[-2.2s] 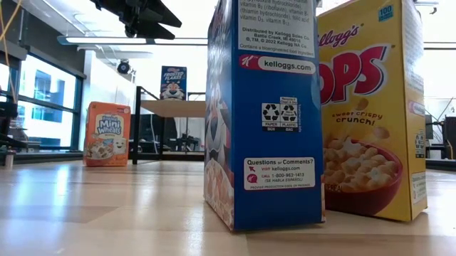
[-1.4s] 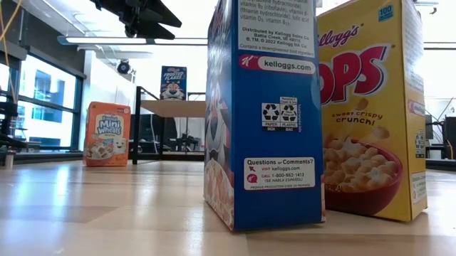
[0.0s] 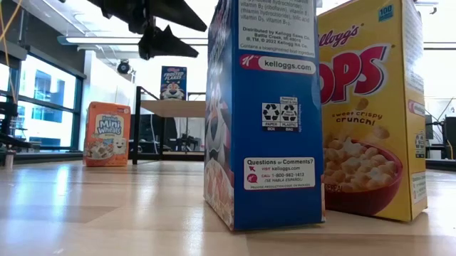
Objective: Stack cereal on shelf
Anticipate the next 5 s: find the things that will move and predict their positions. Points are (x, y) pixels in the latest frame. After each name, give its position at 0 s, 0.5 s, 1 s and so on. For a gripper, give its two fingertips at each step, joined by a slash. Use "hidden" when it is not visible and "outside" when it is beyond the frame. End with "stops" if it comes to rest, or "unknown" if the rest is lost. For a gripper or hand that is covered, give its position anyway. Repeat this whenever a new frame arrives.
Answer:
robot's left gripper: (200, 56)/(208, 33) (206, 84)/(217, 68) (213, 99)/(225, 86) (220, 108)/(235, 97) (221, 111)/(234, 105) (224, 110)/(233, 105) (226, 107)/(233, 102) (218, 62)/(224, 57) (205, 29)/(209, 25) (202, 25)/(206, 24) (212, 37)/(214, 35)
robot's right gripper: outside/(270, 7) outside/(267, 5) outside/(267, 5) outside/(267, 5) outside/(267, 5) outside/(267, 5) outside/(267, 5) (273, 0)/(267, 8) (279, 5)/(271, 12) (278, 11)/(272, 19) (278, 10)/(273, 20)

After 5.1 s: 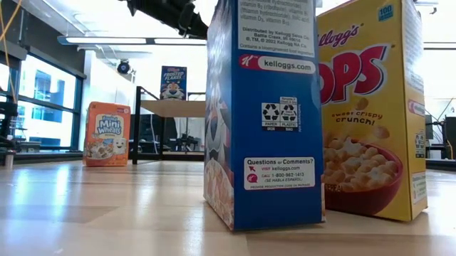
robot's left gripper: (215, 40)/(217, 39) (217, 56)/(218, 54) (217, 63)/(217, 61) (218, 73)/(218, 71) (220, 73)/(220, 71) (218, 75)/(220, 74) (219, 75)/(220, 74) (219, 76)/(221, 73) (217, 73)/(220, 72) (213, 58)/(217, 55) (196, 45)/(199, 38)
robot's right gripper: (278, 10)/(273, 20) (276, 9)/(273, 19) (274, 8)/(271, 18) (273, 8)/(270, 18) (273, 8)/(270, 18) (273, 8)/(270, 18) (273, 7)/(270, 18) (273, 7)/(270, 18) (273, 8)/(270, 18) (273, 7)/(271, 18) (291, 14)/(288, 25)

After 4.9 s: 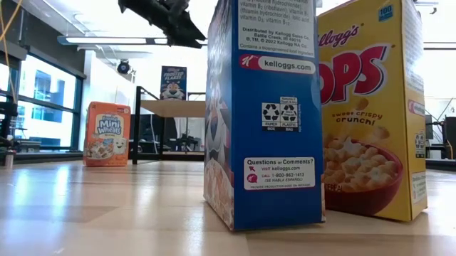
robot's left gripper: (201, 47)/(204, 40) (183, 40)/(183, 30) (171, 26)/(170, 11) (170, 26)/(168, 11) (170, 22)/(167, 7) stops
robot's right gripper: (288, 13)/(284, 24) (299, 8)/(296, 19) (318, 4)/(314, 13) (344, 60)/(345, 58) (351, 87)/(361, 86) (363, 112)/(372, 109) (357, 114)/(366, 114) (358, 115)/(367, 114) (358, 125)/(367, 123) (361, 128)/(367, 127) (365, 127)/(370, 127)

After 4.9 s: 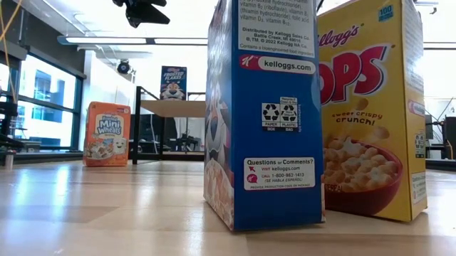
robot's left gripper: (170, 22)/(167, 6) (170, 27)/(167, 8) (173, 32)/(171, 13) (194, 41)/(193, 19) (212, 35)/(211, 8) (232, 31)/(233, 3) (252, 21)/outside (263, 37)/(268, 9) (263, 38)/(268, 11) (261, 41)/(266, 15) (263, 36)/(265, 12)
robot's right gripper: (363, 128)/(369, 128) (375, 124)/(380, 125) (343, 85)/(346, 91) (308, 50)/(309, 60) (290, 30)/(290, 42) (291, 25)/(289, 38) (292, 24)/(290, 37) (293, 25)/(291, 38) (289, 38)/(287, 50) (278, 29)/(275, 42) (278, 29)/(275, 42)

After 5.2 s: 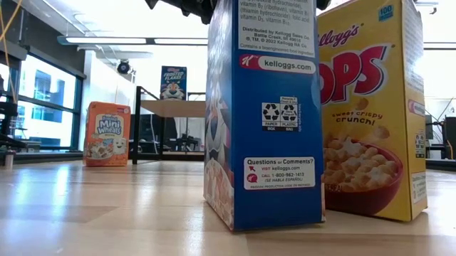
yellow Corn Pops cereal box: hidden hidden hidden hidden hidden (222, 33) (203, 45) (191, 58) (183, 67) (175, 75) (174, 77)
robot's left gripper: (263, 35)/(265, 13) (263, 33)/(265, 14) (263, 32)/(265, 15) (263, 32)/(265, 16) (261, 28)/(261, 10) (234, 22)/(234, 6) (204, 33)/(204, 23) (191, 49)/(192, 43) (181, 60)/(183, 54) (172, 66)/(173, 61) (174, 70)/(175, 64)
robot's right gripper: (277, 29)/(275, 42) (277, 29)/(275, 42) (277, 29)/(275, 42) (278, 28)/(275, 43) (280, 28)/(277, 49) outside/(285, 17) outside/(293, 6) outside/(295, 13) (300, 3)/(298, 18) (298, 1)/(297, 16) outside/(296, 15)

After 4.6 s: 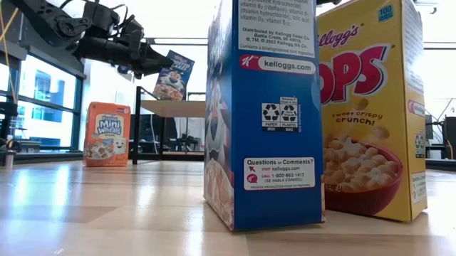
robot's left gripper: (172, 68)/(173, 63) (174, 70)/(175, 65) (174, 71)/(175, 65) (173, 72)/(175, 65) (173, 62)/(176, 52) (166, 31)/(164, 16) (166, 12)/outside (169, 51)/(167, 35) (167, 71)/(171, 62) (168, 80)/(174, 75) (164, 82)/(172, 78)

